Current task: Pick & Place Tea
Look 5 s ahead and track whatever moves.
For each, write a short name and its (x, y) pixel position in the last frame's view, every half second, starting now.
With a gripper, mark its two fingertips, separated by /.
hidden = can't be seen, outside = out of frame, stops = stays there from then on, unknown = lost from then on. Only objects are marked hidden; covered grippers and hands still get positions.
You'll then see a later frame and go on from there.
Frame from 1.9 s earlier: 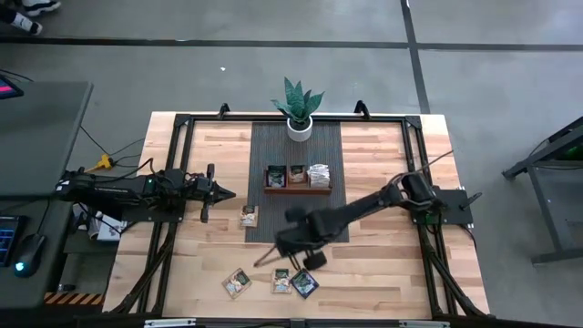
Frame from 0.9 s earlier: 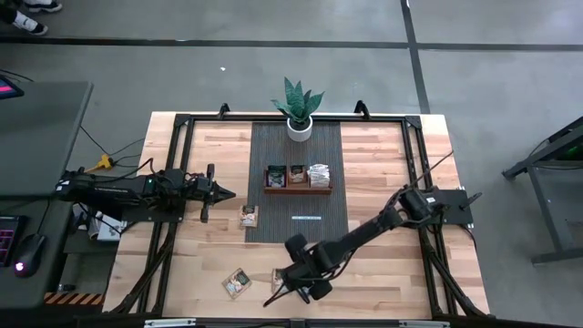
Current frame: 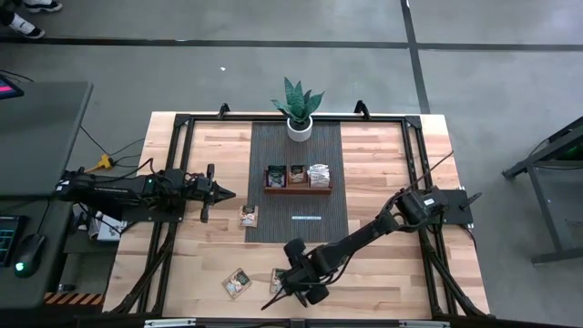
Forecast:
robot's right gripper: (301, 281)/(295, 270) (303, 280)/(299, 272) (303, 277)/(302, 276) (302, 273)/(302, 273) (289, 245)/(289, 245) (280, 212)/(280, 212) (281, 174)/(281, 174) (281, 170)/(281, 170) (280, 172)/(280, 172) stops

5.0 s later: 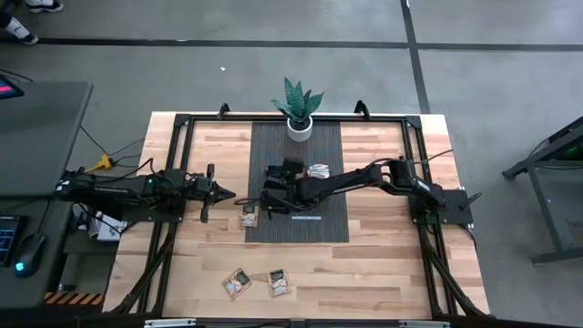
beige tea packet: (279, 282) (279, 282) (279, 282) (279, 282) (279, 282) (279, 282) (279, 282) (277, 281) (274, 279) (273, 275) (272, 272)
robot's right gripper: (280, 176)/(280, 176) (279, 181)/(280, 177) (279, 183)/(280, 176) (278, 186)/(279, 178) (276, 218)/(275, 209) (281, 263)/(277, 252) (282, 279)/(278, 267) (279, 279)/(276, 267) (280, 272)/(278, 261) (280, 267)/(280, 263) (278, 263)/(278, 263)

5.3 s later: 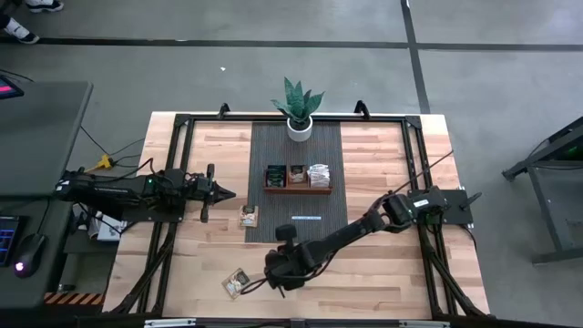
robot's right gripper: (280, 255)/(280, 255) (285, 237)/(285, 237) (299, 205)/(299, 205) (299, 182)/(299, 182) (300, 171)/(300, 171) (298, 175)/(298, 175) (299, 177)/(299, 170) (304, 184)/(304, 173) (317, 202)/(317, 192) (336, 191)/(338, 182) (352, 191)/(353, 182)

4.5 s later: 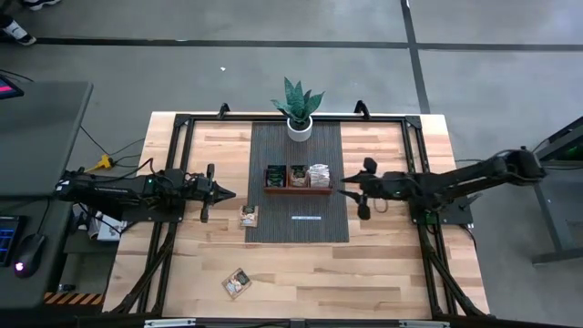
robot's left gripper: (236, 196)/(236, 196) (236, 196)/(236, 196) (236, 196)/(236, 196) (236, 196)/(236, 196) (236, 196)/(236, 196) (236, 195)/(236, 195) (236, 195)/(236, 195) (236, 196)/(236, 196) (234, 184)/(235, 191) (242, 199)/(242, 212) (244, 195)/(243, 206)
robot's right gripper: (336, 191)/(338, 182) (352, 191)/(353, 182) (357, 191)/(358, 182) stops

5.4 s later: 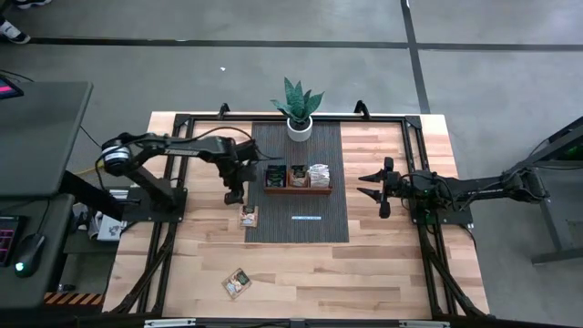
robot's left gripper: (246, 192)/(244, 202) (246, 192)/(245, 202) (246, 196)/(245, 207) (246, 199)/(245, 210) (247, 199)/(246, 211) (248, 201)/(247, 213) (249, 205)/(249, 214) (247, 209)/(247, 212) (240, 212)/(240, 212) (243, 203)/(243, 203) (252, 196)/(252, 196)

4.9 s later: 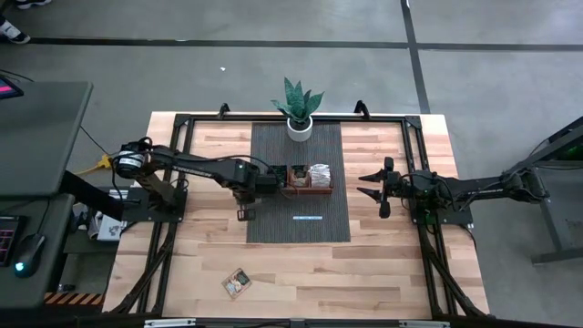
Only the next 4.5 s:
robot's left gripper: (249, 196)/(249, 196) (251, 197)/(251, 197) (262, 193)/(262, 193) (287, 186)/(287, 186) (293, 182)/(293, 182) (296, 181)/(296, 181) (297, 181)/(297, 181) (294, 177)/(294, 177) (293, 175)/(293, 175) (288, 173)/(288, 173)

